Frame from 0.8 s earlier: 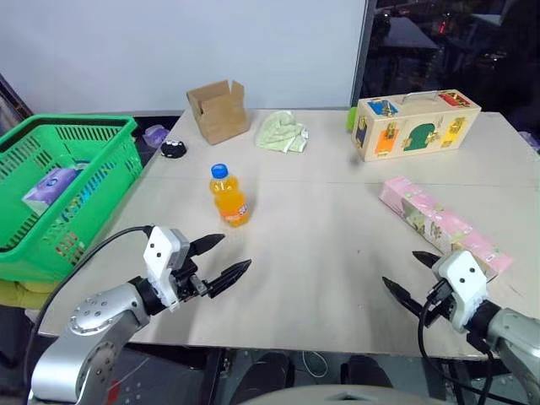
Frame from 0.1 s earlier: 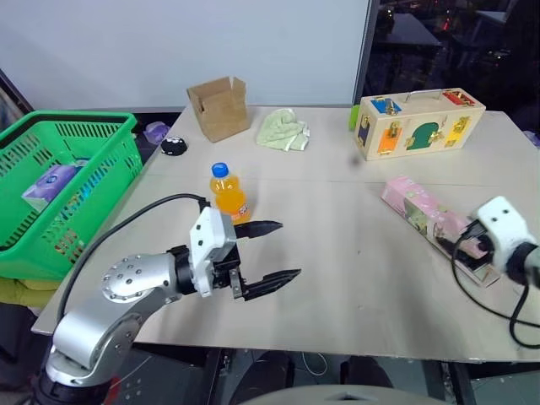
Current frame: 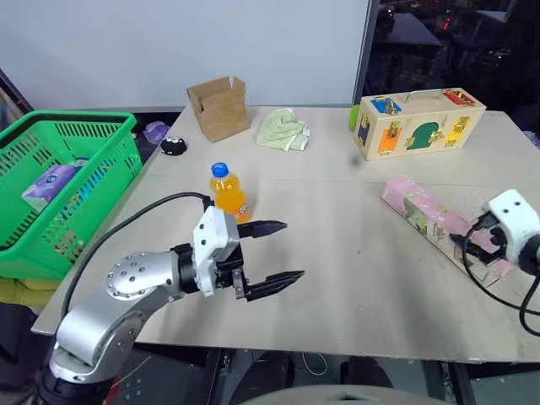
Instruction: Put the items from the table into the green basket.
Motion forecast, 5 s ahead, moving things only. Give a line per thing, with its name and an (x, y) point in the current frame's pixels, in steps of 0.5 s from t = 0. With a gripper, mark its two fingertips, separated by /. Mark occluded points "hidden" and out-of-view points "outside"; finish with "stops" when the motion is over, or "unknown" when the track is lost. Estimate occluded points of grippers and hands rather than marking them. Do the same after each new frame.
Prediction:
long pink carton: (445, 229) (452, 227) (459, 224) (407, 215) (342, 209) (312, 209) (273, 216) (139, 197) (23, 155) (9, 142) (28, 156)
orange soda bottle with blue cap: (229, 197) (231, 195) (233, 193) (230, 195) (228, 197) (228, 197) (230, 196) (250, 190) (268, 185) (252, 187) (222, 194)
left gripper: (288, 224)/(305, 272) (290, 217)/(310, 261) (292, 210)/(315, 251) (298, 203)/(321, 225) (306, 200)/(330, 210) (304, 205)/(327, 214) (273, 217)/(295, 226) (141, 198)/(161, 200) outside (2, 131)/(13, 127) (69, 158)/(89, 163)
right gripper: (479, 218)/(449, 235) (477, 223)/(454, 242) (475, 229)/(460, 249) (420, 232)/(408, 247) (359, 239)/(347, 254) (336, 235)/(326, 264) (332, 220)/(324, 261) (308, 189)/(300, 233) (267, 145)/(247, 187) (254, 126)/(225, 163) (273, 137)/(246, 174)

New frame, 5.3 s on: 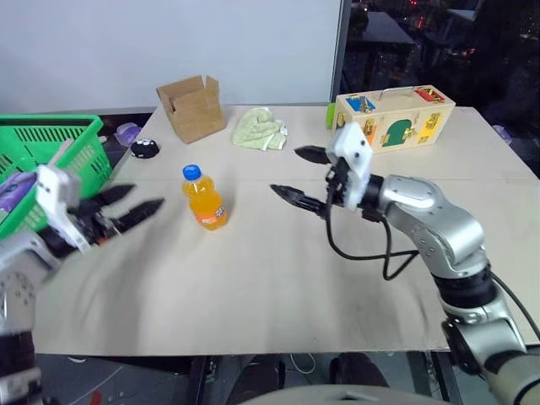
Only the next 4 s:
long pink carton: (44, 173) (50, 181) (40, 185) (34, 189) hidden (57, 170) (61, 166) (55, 171) (56, 171)
orange soda bottle with blue cap: (203, 200) (213, 197) (208, 199) (182, 185) (52, 125) hidden hidden (1, 230) hidden
left gripper: (136, 186)/(165, 200) (176, 202)/(207, 217) (192, 192)/(224, 205) (173, 176)/(201, 183) (74, 118)/(100, 118) outside outside outside (108, 138)/(148, 149)
right gripper: (294, 150)/(270, 186) (311, 168)/(291, 207) (315, 181)/(297, 223) (310, 185)/(294, 229) (271, 161)/(257, 214) (248, 143)/(237, 201) (253, 150)/(242, 206) (273, 153)/(259, 202) (301, 155)/(283, 196)

